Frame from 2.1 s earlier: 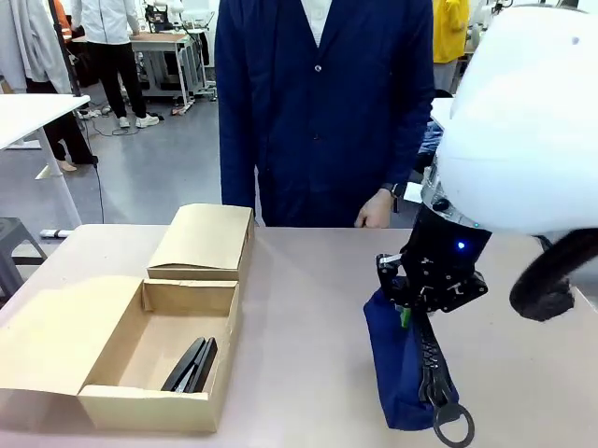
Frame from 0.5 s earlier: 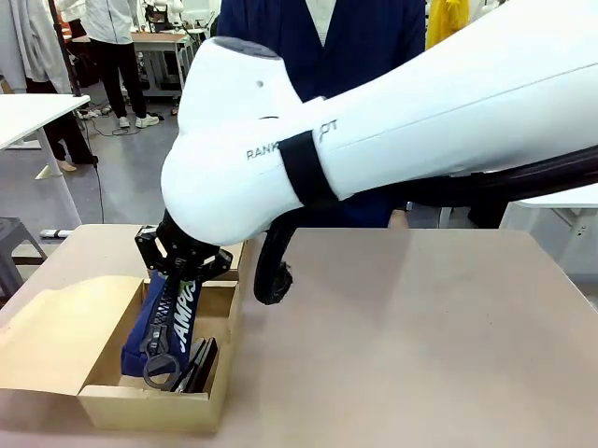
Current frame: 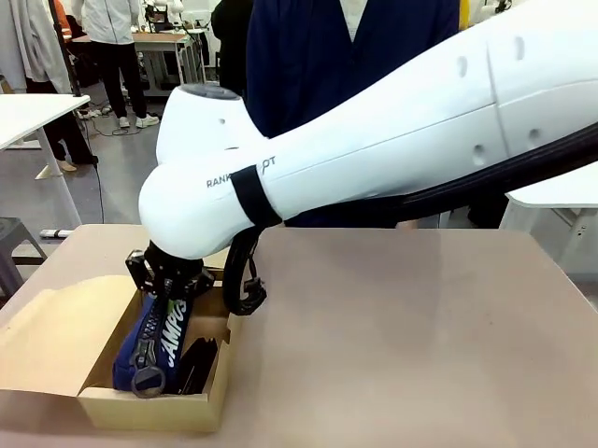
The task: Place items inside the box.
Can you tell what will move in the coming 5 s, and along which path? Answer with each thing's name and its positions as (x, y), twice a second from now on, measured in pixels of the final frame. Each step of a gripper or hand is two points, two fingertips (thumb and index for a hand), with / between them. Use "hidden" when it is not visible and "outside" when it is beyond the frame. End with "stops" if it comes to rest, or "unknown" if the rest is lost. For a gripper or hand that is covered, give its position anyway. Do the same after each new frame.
blue CAMPUS pencil case: (154, 343) (160, 352) (166, 345) stops
hand on the right: (394, 244)/(404, 256) outside outside outside (410, 240)/(418, 253) stops
robot's right gripper: (166, 308)/(161, 306) (171, 329)/(166, 327) (177, 322)/(172, 320) (193, 331)/(153, 318) (192, 314)/(153, 299) (309, 311)/(257, 285) (312, 315)/(259, 288) (395, 268)/(364, 214) (540, 260)/(546, 193) (558, 321)/(545, 277) (575, 319)/(572, 267)

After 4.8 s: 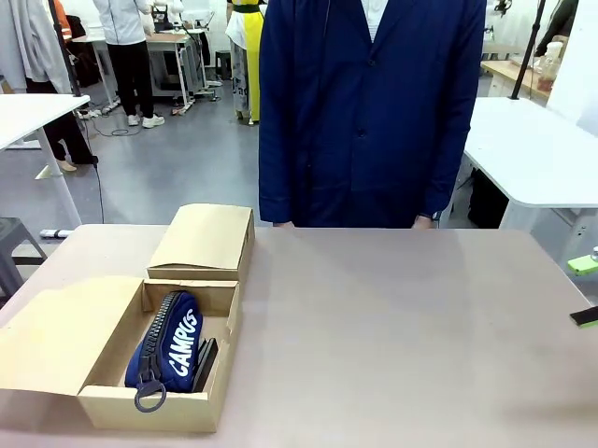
robot's left gripper: outside outside (3, 204)/(20, 221) (56, 261)/(65, 230) (53, 263)/(61, 226) (45, 271)/(54, 232) outside/(1, 257) outside/(2, 289) (8, 346)/(23, 307) (30, 345)/(45, 308) (43, 319)/(55, 282)

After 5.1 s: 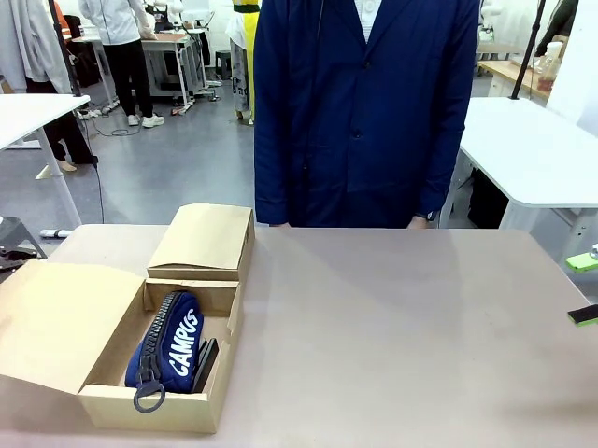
cardboard box with hinged lid: (134, 347) (131, 340) (133, 336) (156, 343) (160, 348) stops
robot's left gripper: (43, 314)/(54, 277) (32, 271)/(43, 228) (75, 275)/(82, 233) (120, 244)/(118, 208) (155, 262)/(161, 223) (188, 316)/(206, 274) (190, 339)/(211, 296) (176, 319)/(196, 278) (87, 275)/(120, 248) (79, 260)/(93, 278) (81, 253)/(95, 271)

